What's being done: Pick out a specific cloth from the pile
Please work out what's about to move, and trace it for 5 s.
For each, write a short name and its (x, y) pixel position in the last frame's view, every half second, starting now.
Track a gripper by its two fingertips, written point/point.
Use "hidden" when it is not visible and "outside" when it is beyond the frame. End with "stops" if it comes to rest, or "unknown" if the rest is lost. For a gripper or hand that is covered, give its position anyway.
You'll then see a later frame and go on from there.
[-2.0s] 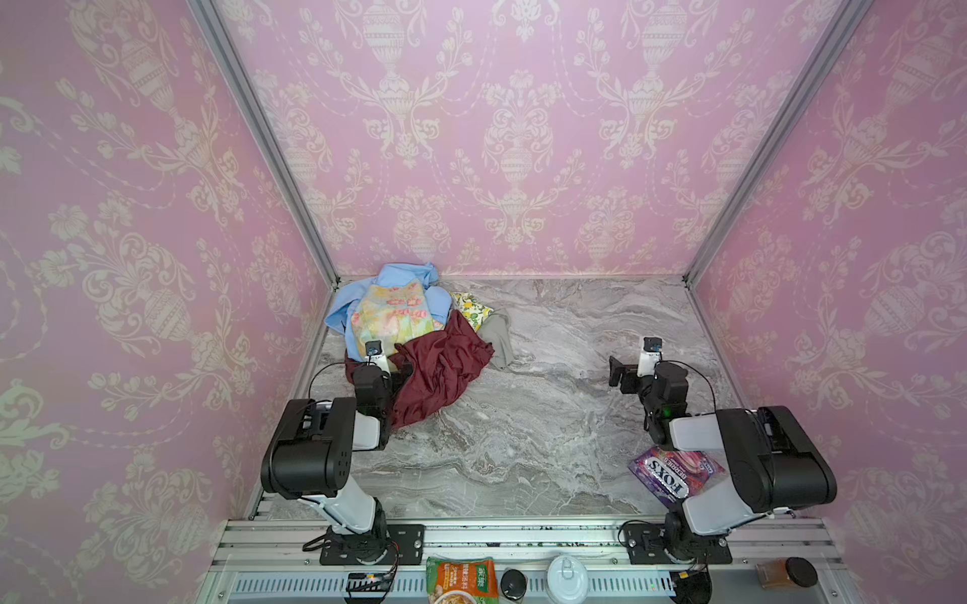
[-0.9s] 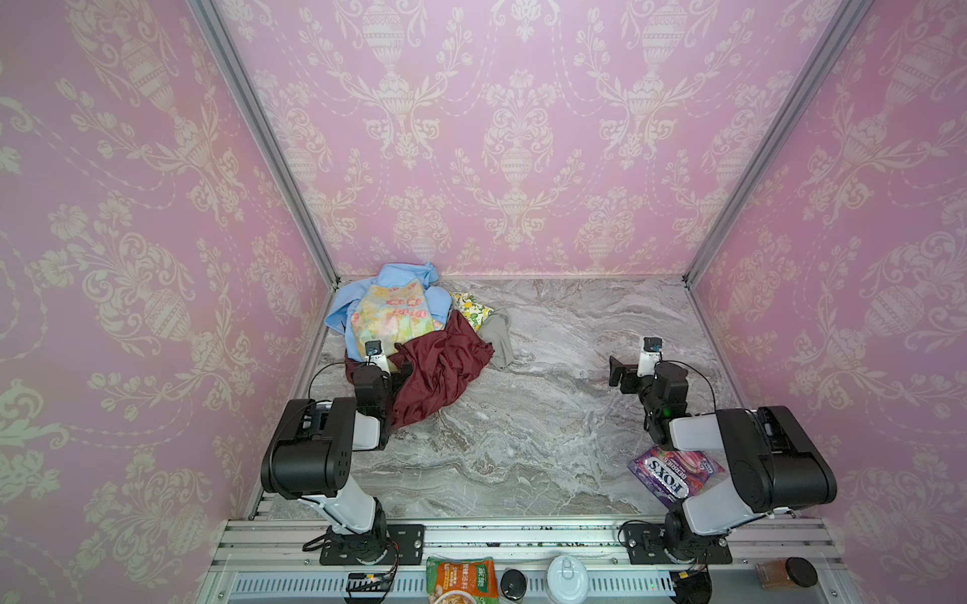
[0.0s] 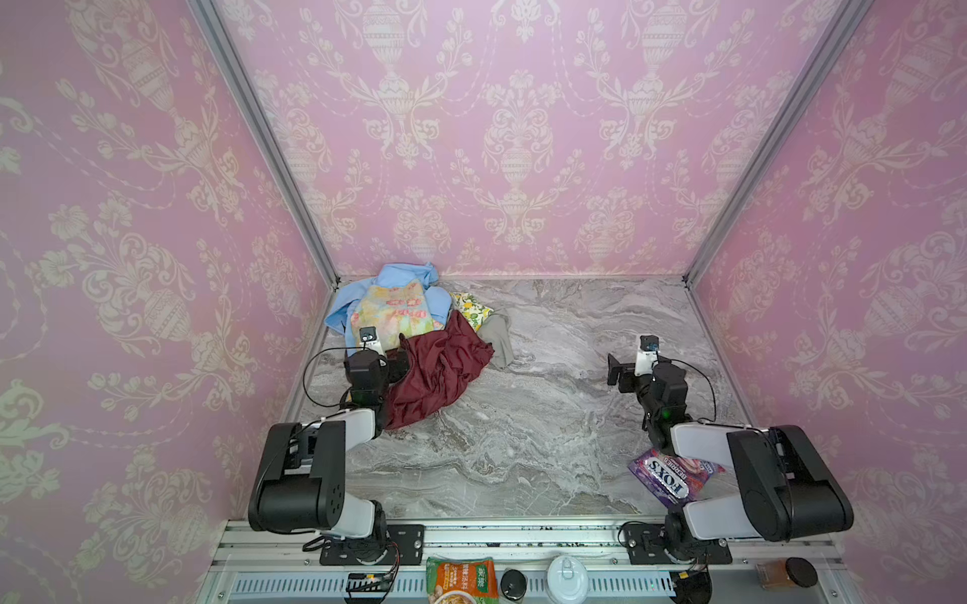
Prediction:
left gripper: (403, 340)/(363, 343) (399, 338)/(360, 338) (396, 330)/(365, 333) (399, 324)/(385, 332) (423, 328)/(418, 344) (459, 342)/(454, 362) (481, 353)/(472, 375) (496, 343)/(488, 369) (530, 329)/(524, 350) (530, 328)/(523, 346) (511, 330)/(507, 336)
right gripper: (609, 353)/(645, 355) (606, 347)/(639, 350) (579, 356)/(605, 355) (545, 350)/(567, 352) (518, 344)/(533, 345) (495, 340)/(503, 333) (490, 345)/(493, 332) (522, 342)/(526, 327) (565, 347)/(571, 332) (576, 350)/(581, 335) (579, 352)/(583, 337)

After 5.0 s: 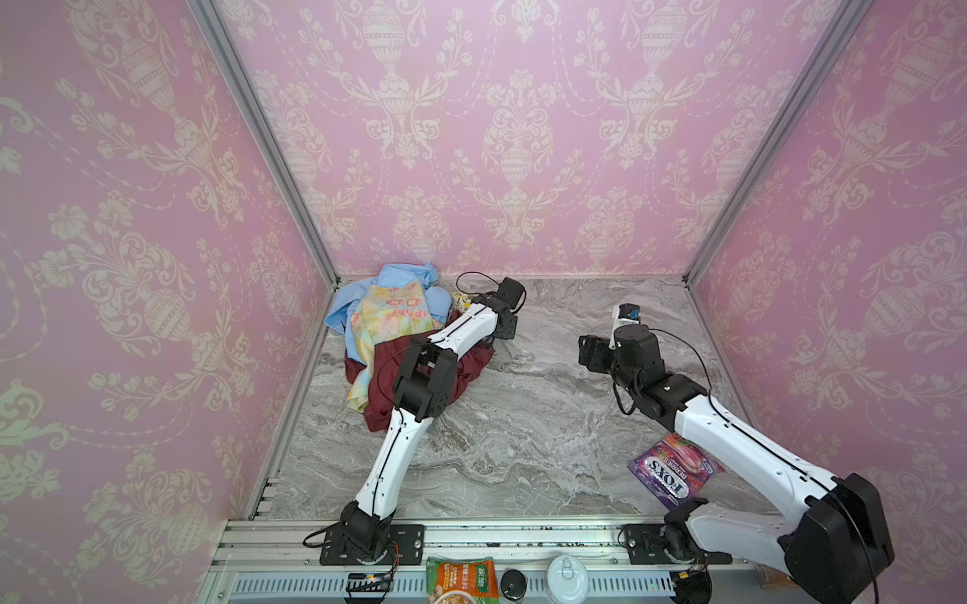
grey cloth: (489, 335) (499, 328) (517, 284) (480, 256) (454, 243) (477, 257) (477, 257) (478, 260) (477, 264) (474, 270) (479, 276)
maroon cloth: (425, 370) (432, 371) (471, 368) (470, 371) (474, 379) (468, 387) stops
lemon print cloth: (470, 311) hidden (494, 299) (473, 292) (478, 330) (504, 355) (516, 358) (518, 357) (522, 356) (523, 354) (524, 348)
pastel floral cloth: (388, 325) (394, 325) (425, 320) (427, 324) (417, 338) stops
light blue cloth: (387, 299) (393, 299) (416, 299) (417, 296) (413, 299) (423, 300) stops
left gripper: (509, 331)/(506, 335) (517, 314)/(514, 319) (524, 255)/(523, 260) (480, 218)/(480, 223) (448, 187)/(448, 193) (484, 193)/(482, 199) (484, 192)/(483, 198) (484, 193)/(482, 199) (484, 198)/(482, 204) (468, 216)/(466, 222) (440, 265)/(440, 273)
right gripper: (579, 352)/(583, 337) (579, 352)/(583, 337) (580, 350)/(585, 335) (560, 333)/(575, 330) (500, 298)/(518, 297) (452, 298)/(467, 296) (443, 287)/(458, 287) (452, 306)/(466, 303) (452, 301)/(464, 298) (467, 288)/(471, 284) (499, 232)/(502, 227)

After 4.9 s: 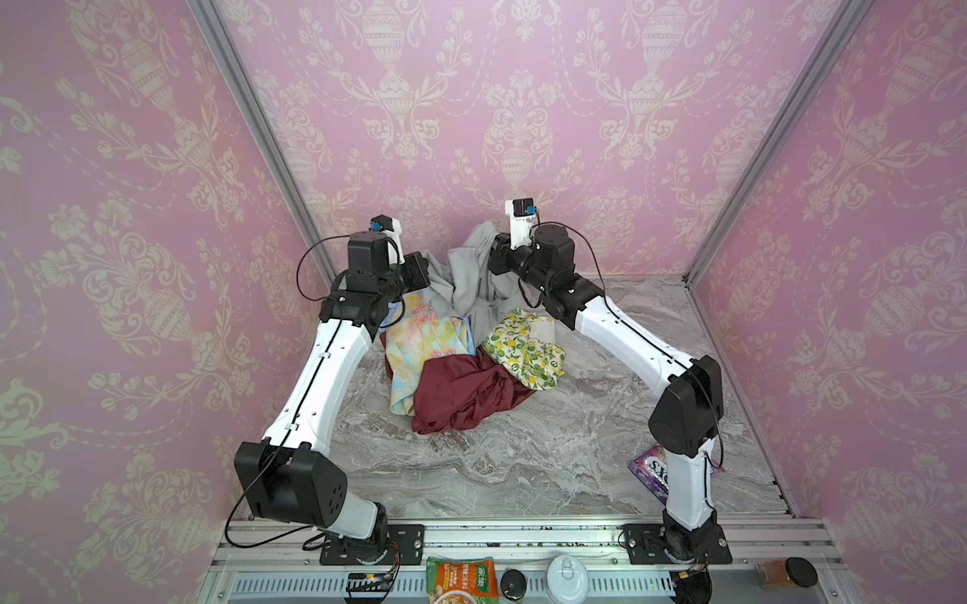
grey cloth: (473, 281) (506, 257) (546, 268) (623, 243) (698, 244) (664, 281) (651, 314) (639, 345) (635, 376) (628, 379) (627, 358)
left gripper: (429, 264)/(429, 272) (485, 269)/(481, 279) (530, 297)/(516, 318) (566, 309)/(546, 330) (586, 311)/(565, 332) (586, 313)/(565, 334) (583, 320)/(562, 342) (580, 323)/(558, 344) (579, 323)/(558, 344) (576, 326)/(555, 348) (562, 318)/(543, 340)
right gripper: (491, 243)/(494, 239) (530, 193)/(533, 187) (573, 185)/(577, 179) (667, 167)/(672, 161) (723, 170)/(728, 164) (693, 214)/(698, 208) (687, 252)/(692, 248) (673, 299)/(676, 294) (653, 353)/(656, 349) (634, 376)/(638, 372) (628, 357)/(631, 351)

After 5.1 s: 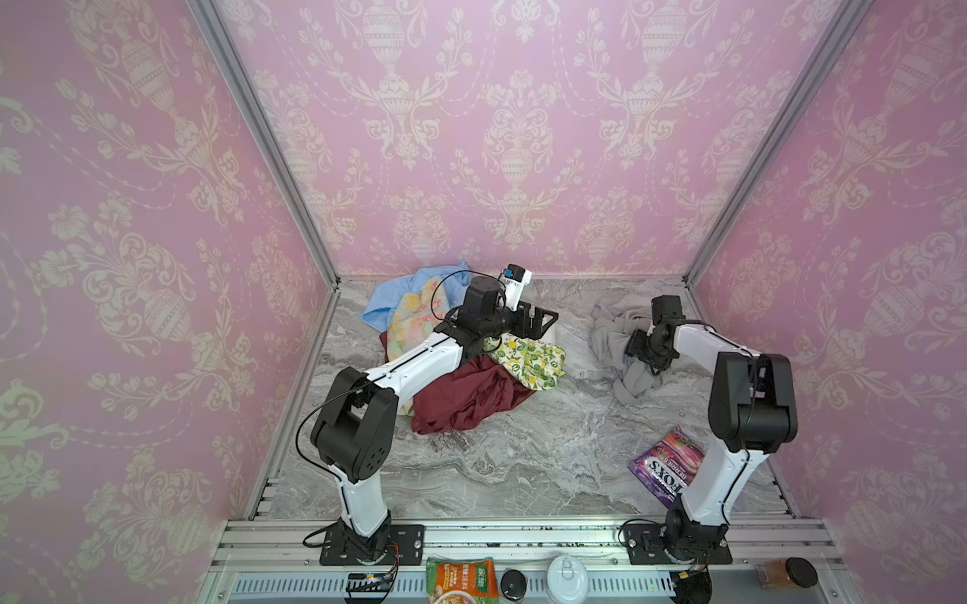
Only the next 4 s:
grey cloth: (627, 350) (647, 335) stops
left gripper: (558, 314)/(539, 337) (550, 311)/(532, 335) (517, 308)/(505, 334) (454, 314)/(444, 336) (412, 332)/(391, 340) (410, 357)/(377, 359) (411, 363)/(373, 363) stops
right gripper: (627, 349)/(630, 343) (650, 335)/(659, 317) (651, 329)/(661, 308) (643, 336)/(659, 324) (627, 346)/(655, 348) (619, 362)/(652, 363) stops

